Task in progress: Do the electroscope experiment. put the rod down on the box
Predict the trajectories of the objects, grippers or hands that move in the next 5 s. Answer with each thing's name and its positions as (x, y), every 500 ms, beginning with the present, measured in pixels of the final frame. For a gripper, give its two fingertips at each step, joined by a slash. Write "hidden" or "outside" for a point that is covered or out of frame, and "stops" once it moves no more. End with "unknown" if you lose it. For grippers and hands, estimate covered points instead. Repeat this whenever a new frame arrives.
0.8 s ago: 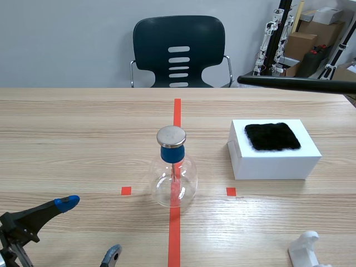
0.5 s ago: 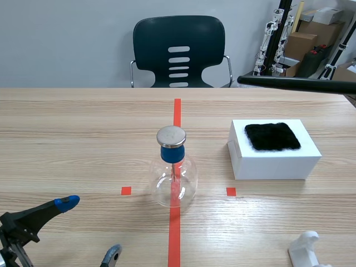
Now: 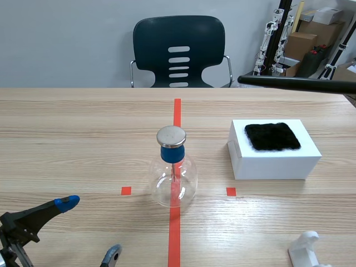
black rod: (336, 87) (320, 111) (304, 135) (270, 199) (249, 215) (240, 230) (227, 248) (223, 261) stops
right gripper: outside outside outside outside (325, 205)/(328, 215) (301, 222)/(304, 232) (277, 239)/(279, 249) (266, 252)/(269, 262) (265, 256)/(267, 266) (263, 255)/(264, 266) (261, 246)/(265, 266)

